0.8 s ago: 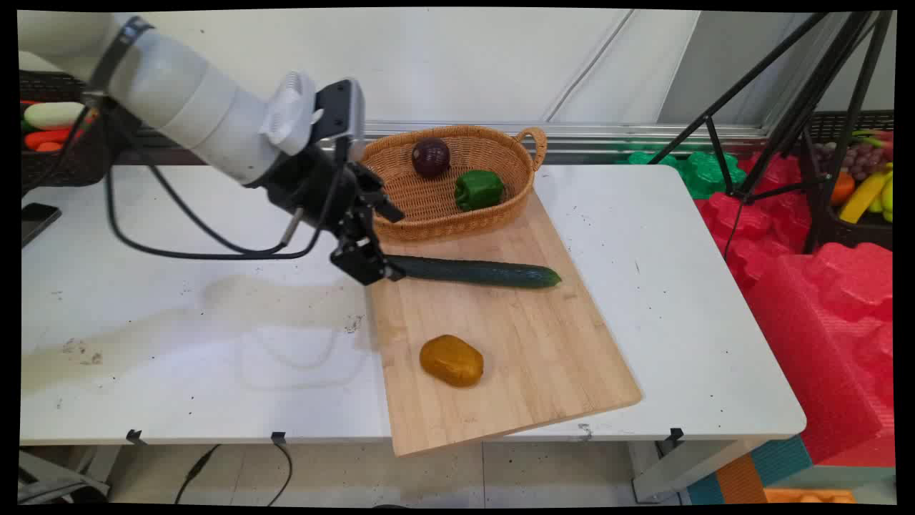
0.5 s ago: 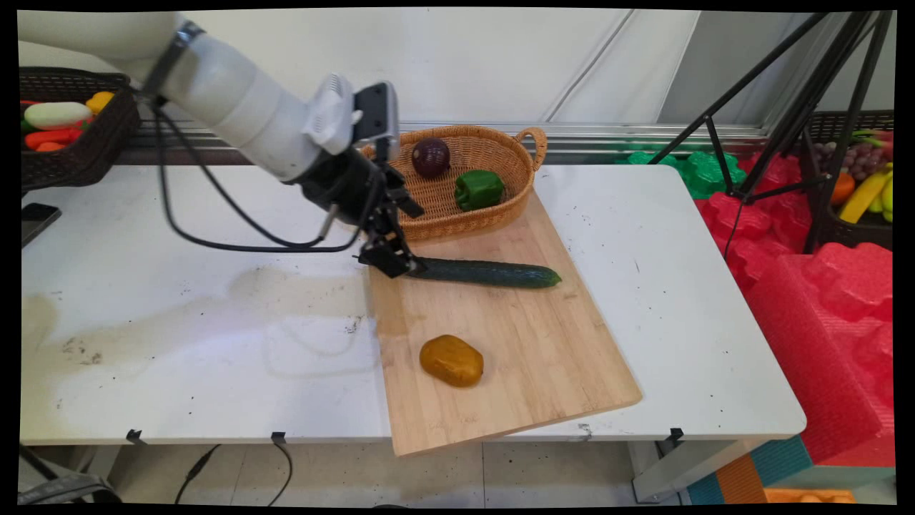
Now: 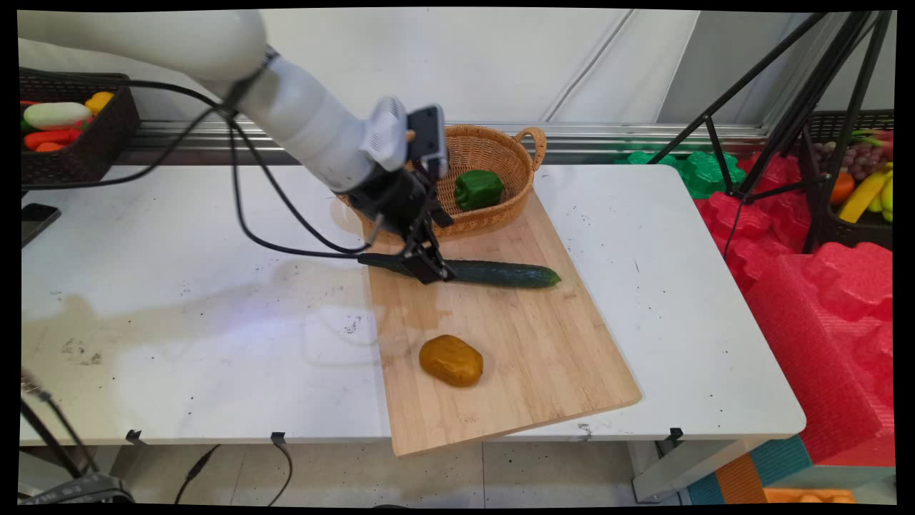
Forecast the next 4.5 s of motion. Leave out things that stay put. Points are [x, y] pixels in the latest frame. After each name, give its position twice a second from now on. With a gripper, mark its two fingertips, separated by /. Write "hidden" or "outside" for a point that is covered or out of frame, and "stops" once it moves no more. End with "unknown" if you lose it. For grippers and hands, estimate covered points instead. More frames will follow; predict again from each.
long green cucumber: [462, 270] [462, 270] [462, 270] [461, 272] [461, 270] [464, 238] [458, 186] [441, 140] [425, 131] [417, 132]
robot gripper: [449, 278]/[450, 223] [474, 292]/[473, 239] [486, 301]/[485, 250] [490, 300]/[489, 262] [488, 293]/[488, 264] [496, 255]/[493, 227] [499, 192]/[488, 168] [489, 133]/[471, 113] [471, 114]/[450, 99] [459, 113]/[437, 100]

